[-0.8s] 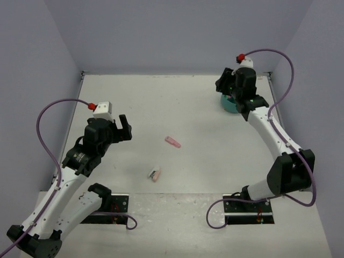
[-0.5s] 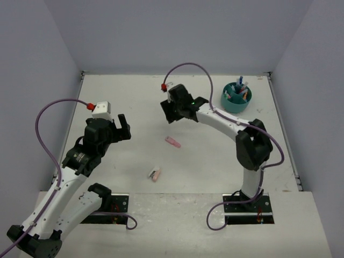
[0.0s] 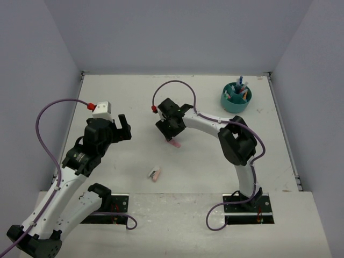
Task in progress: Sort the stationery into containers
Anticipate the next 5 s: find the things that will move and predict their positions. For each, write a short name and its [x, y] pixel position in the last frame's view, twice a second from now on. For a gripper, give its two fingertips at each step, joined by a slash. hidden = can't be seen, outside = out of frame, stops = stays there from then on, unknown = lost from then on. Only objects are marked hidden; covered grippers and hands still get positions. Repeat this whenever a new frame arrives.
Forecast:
pink highlighter: [173, 142] [198, 124] [223, 107] [247, 91] [246, 92] [245, 93] [246, 93] stops
pink and white mini stapler: [154, 174] [154, 174] [154, 174] [154, 174] [154, 174] [155, 171] [157, 167] [158, 162] [160, 157] [161, 153] [165, 145]
robot's left gripper: [109, 128]/[129, 126] [109, 128]/[129, 126] [109, 128]/[129, 126] [110, 128]/[130, 127] [111, 128]/[131, 127] [111, 128]/[131, 127] [132, 139]/[151, 140] [150, 162]/[166, 168] [153, 168]/[157, 169] [158, 145]/[163, 144] [164, 135]/[167, 131]
robot's right gripper: [168, 140]/[175, 135] [171, 139]/[173, 138] [263, 89]/[266, 91] [259, 85]/[261, 87] [251, 87]/[254, 88] [247, 87]/[254, 91] [229, 84]/[242, 90] [209, 126]/[223, 127] [205, 129]/[221, 129] [183, 153]/[190, 148] [167, 150]/[173, 143]

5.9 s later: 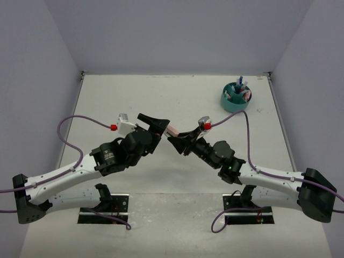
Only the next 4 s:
pink and white mini stapler: [171, 132] [218, 105] [233, 103] [238, 102] [237, 101] hidden hidden [238, 104] [238, 104]
robot's left gripper: [159, 136]/[167, 121] [133, 123]/[148, 109] [101, 136]/[121, 126] [96, 143]/[117, 134] [96, 145]/[117, 137] [95, 146]/[116, 137] [111, 137]/[133, 134] [100, 129]/[123, 124] [91, 119]/[111, 111]
robot's right gripper: [168, 137]/[172, 135] [220, 105]/[223, 107] [231, 102]/[233, 106] [237, 101]/[239, 106] [236, 98]/[238, 103] [233, 93]/[238, 106] [223, 92]/[240, 98] [243, 120]/[265, 121] [242, 123]/[264, 124]

